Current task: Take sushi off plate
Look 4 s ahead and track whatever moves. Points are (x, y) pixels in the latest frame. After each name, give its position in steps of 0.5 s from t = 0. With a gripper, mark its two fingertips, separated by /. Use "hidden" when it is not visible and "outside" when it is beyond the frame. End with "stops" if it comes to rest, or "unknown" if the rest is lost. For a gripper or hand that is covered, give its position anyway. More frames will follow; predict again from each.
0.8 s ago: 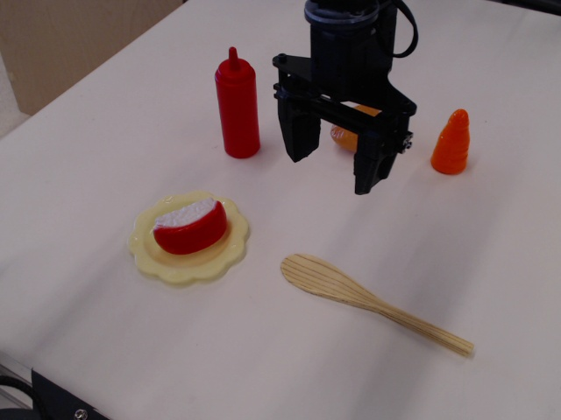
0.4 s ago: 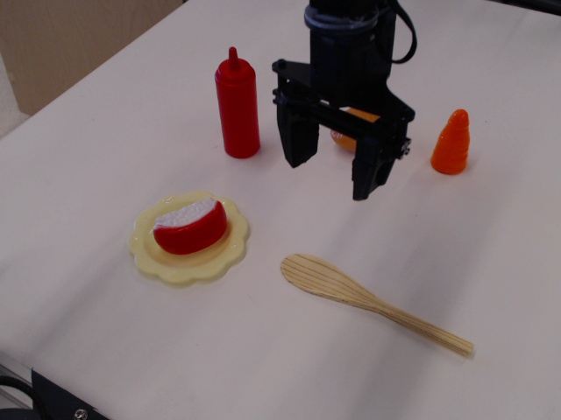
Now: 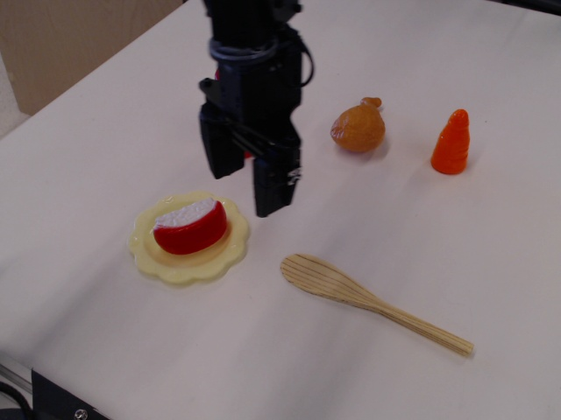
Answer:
red and white toy sushi: (190, 227) (190, 227) (191, 228) (191, 230) (185, 203) (247, 188) (329, 189) (349, 191) (351, 197)
black robot gripper: (222, 175)/(266, 214) (195, 193)/(225, 237) (187, 206)/(212, 245) (178, 219)/(199, 254) (169, 195)/(192, 229) (227, 179)/(255, 214) (309, 181)/(337, 215) (329, 183)/(356, 217) (319, 174)/(356, 212)

